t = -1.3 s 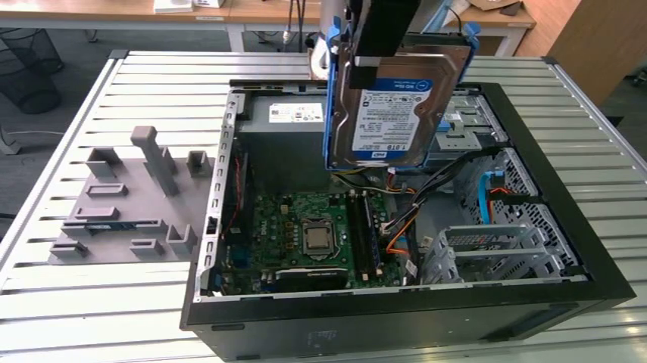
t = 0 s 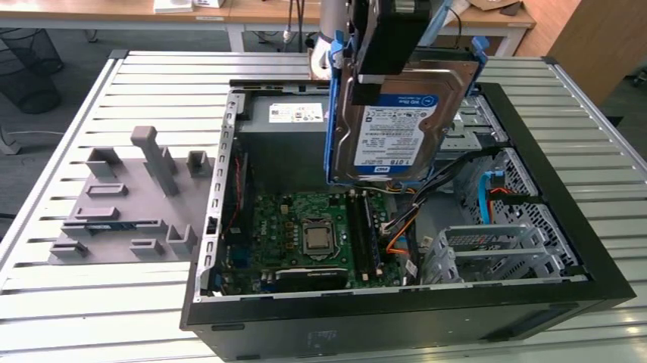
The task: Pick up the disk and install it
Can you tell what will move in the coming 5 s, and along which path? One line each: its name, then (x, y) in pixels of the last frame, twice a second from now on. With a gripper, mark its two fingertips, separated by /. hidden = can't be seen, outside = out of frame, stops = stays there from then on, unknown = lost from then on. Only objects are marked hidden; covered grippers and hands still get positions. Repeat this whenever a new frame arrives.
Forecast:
hard disk in blue caddy: (397, 119) (409, 125) (420, 131) (431, 137) (443, 143) (456, 149) (469, 155) (480, 160) (494, 163) (502, 165) (503, 167)
gripper: (358, 80)/(362, 100) (367, 83)/(371, 104) (387, 85)/(393, 106) (394, 96)/(401, 118) (401, 111)/(408, 134) (419, 116)/(427, 140) (431, 120)/(439, 144) (439, 127)/(448, 151) (459, 133)/(469, 157) stops

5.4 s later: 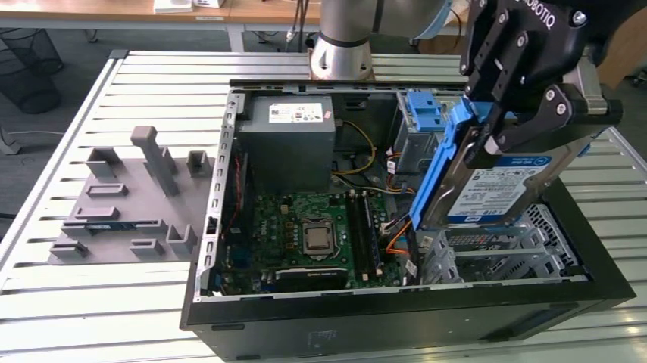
hard disk in blue caddy: (504, 169) (517, 173) (527, 175) (531, 177) (532, 179) (534, 184) (534, 188) (534, 190) (533, 193) (532, 196) (529, 198)
gripper: (465, 137)/(476, 162) (479, 141)/(490, 166) (496, 143)/(509, 168) (498, 145)/(511, 169) (501, 148)/(513, 173) (504, 153)/(517, 177) (510, 157)/(523, 181) (509, 160)/(521, 184) (508, 162)/(520, 186) (506, 166)/(518, 190) (504, 169)/(516, 193)

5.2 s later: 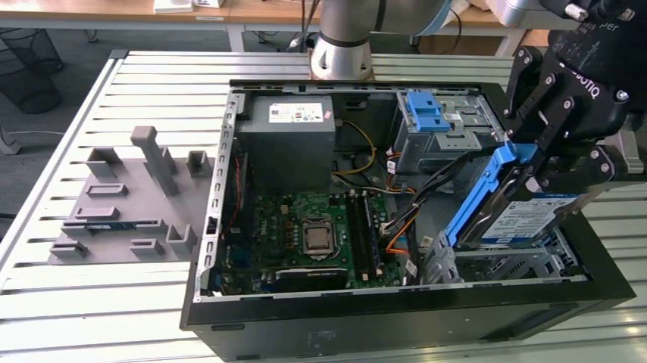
hard disk in blue caddy: (528, 200) (526, 201) (520, 208) (505, 225) (491, 241) (476, 257) stops
gripper: (503, 171)/(514, 195) (501, 173)/(512, 197) (501, 173)/(512, 197) (501, 173)/(512, 197) (500, 170)/(514, 200) (497, 171)/(513, 206) (494, 180)/(506, 209) (492, 192)/(499, 209) (489, 198)/(494, 211) (491, 204)/(492, 205) (491, 205)/(491, 205)

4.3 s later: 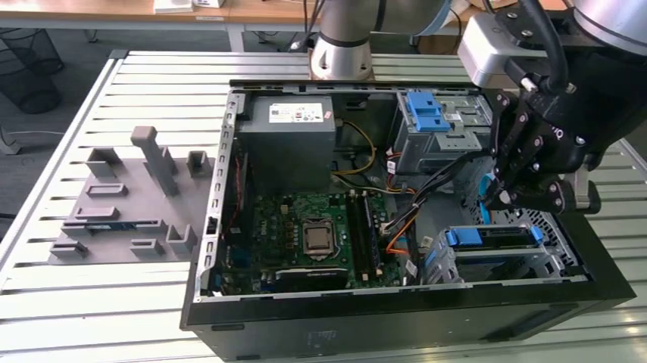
gripper: (491, 202)/(493, 207) (491, 205)/(492, 205) (491, 205)/(491, 205) (492, 205)/(492, 205) (492, 205)/(492, 205) (492, 205)/(493, 205) (499, 204)/(500, 204) (505, 203)/(505, 203) (505, 198)/(505, 199) stops

